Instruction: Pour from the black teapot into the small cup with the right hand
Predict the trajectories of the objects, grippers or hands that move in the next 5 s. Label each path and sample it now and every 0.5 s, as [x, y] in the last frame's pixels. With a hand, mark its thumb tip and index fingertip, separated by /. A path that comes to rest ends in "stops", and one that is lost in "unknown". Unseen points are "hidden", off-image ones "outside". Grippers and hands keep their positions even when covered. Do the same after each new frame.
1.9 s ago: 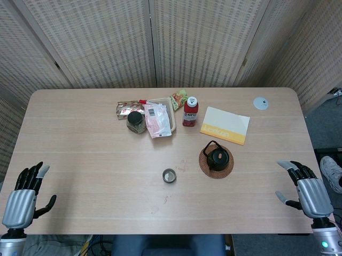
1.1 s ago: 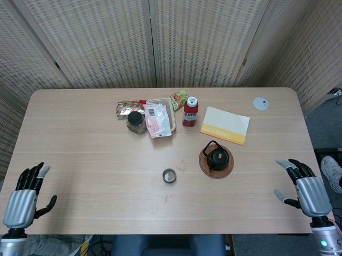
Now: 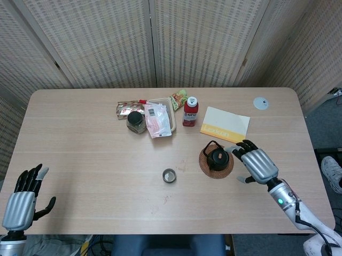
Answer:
left hand: [54, 198]/[48, 169] [52, 198]/[45, 169] [50, 199]/[42, 169] [48, 199]/[41, 170] [47, 199]/[39, 170] [46, 198]/[39, 169] [47, 198]/[40, 169] [48, 198]/[41, 169] stops
right hand: [238, 178]/[225, 149] [218, 170]/[203, 143] [212, 167]/[197, 142] [209, 166]/[194, 142] [209, 165]/[194, 142] [210, 164]/[197, 141] [217, 168]/[204, 145] [231, 174]/[216, 155] [232, 175]/[219, 158] [238, 178]/[223, 159] [242, 174]/[231, 157]

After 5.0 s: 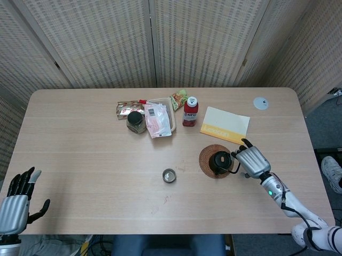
black teapot: [221, 163] [222, 163] [221, 165] [221, 166] [221, 166] [221, 166] [221, 166] [221, 166] [221, 166] [222, 168] [223, 169]
right hand: [242, 174]/[231, 157] [244, 172]/[235, 156] [245, 174]/[237, 158] [249, 177]/[240, 162] [238, 186]/[227, 170] [236, 186]/[224, 172] [238, 188]/[226, 173] [236, 188]/[226, 173] [230, 192]/[226, 174] [231, 193]/[227, 175] [233, 195]/[229, 177]

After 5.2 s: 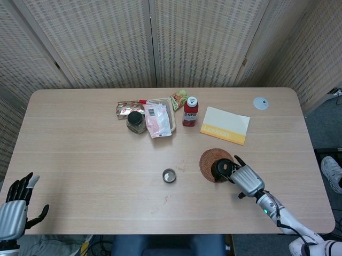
black teapot: [223, 170] [224, 171] [224, 171] [223, 171] [223, 172] [222, 171] [219, 167] [217, 165] [210, 163] [198, 161] [183, 158]
left hand: [47, 206]/[38, 176] [46, 206]/[38, 176] [45, 206]/[37, 177] [44, 206]/[35, 177] [46, 206]/[38, 177] [46, 207]/[37, 177] [44, 207]/[36, 178] [44, 207]/[36, 178] [43, 208]/[34, 178] [42, 208]/[32, 179] [38, 211]/[27, 182]
right hand: [233, 196]/[229, 178] [237, 194]/[230, 178] [234, 190]/[227, 176] [228, 186]/[221, 172] [217, 182]/[223, 168] [213, 177]/[221, 165] [210, 168]/[218, 161] [208, 163]/[214, 158] [199, 162]/[205, 157] [186, 162]/[190, 156] [172, 162]/[175, 155]

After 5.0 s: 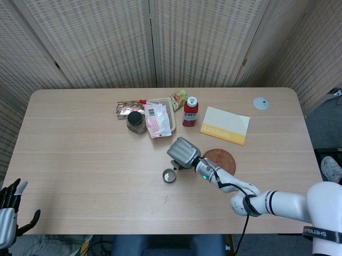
black teapot: [183, 158] [180, 157] [177, 156] [175, 155] [174, 154] [173, 153] [173, 153] [173, 153] [173, 154] [176, 154] [188, 154]
left hand: [38, 211]/[27, 182] [37, 212]/[25, 184] [35, 214]/[22, 186] [35, 214]/[22, 186] [36, 214]/[22, 187] [35, 215]/[21, 187] [35, 215]/[21, 187] [35, 215]/[21, 187] [35, 215]/[22, 187] [38, 214]/[24, 186] [44, 212]/[33, 183]
right hand: [172, 162]/[175, 155] [166, 164]/[168, 157] [163, 166]/[164, 159] [162, 167]/[163, 160] [161, 167]/[162, 161] [160, 167]/[162, 161] [160, 167]/[162, 161] [160, 168]/[162, 161] [160, 168]/[162, 162] [163, 167]/[164, 160] [174, 162]/[177, 155]

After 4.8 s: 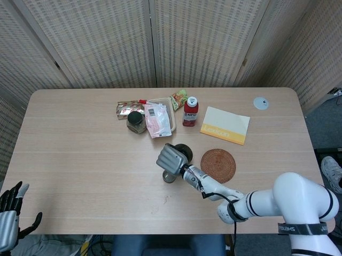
black teapot: [180, 154] [199, 153] [217, 154] [221, 159] [220, 163] stops
left hand: [41, 213]/[28, 185] [49, 211]/[39, 181] [54, 211]/[46, 181] stops
right hand: [166, 166]/[167, 158] [187, 155]/[192, 150] [206, 151]/[212, 148] [211, 157]/[217, 154] [211, 163]/[216, 156] [213, 169]/[217, 157] [213, 171]/[217, 157] [213, 172]/[218, 156] [212, 172]/[215, 154] [212, 171]/[208, 144] [232, 165]/[221, 133]

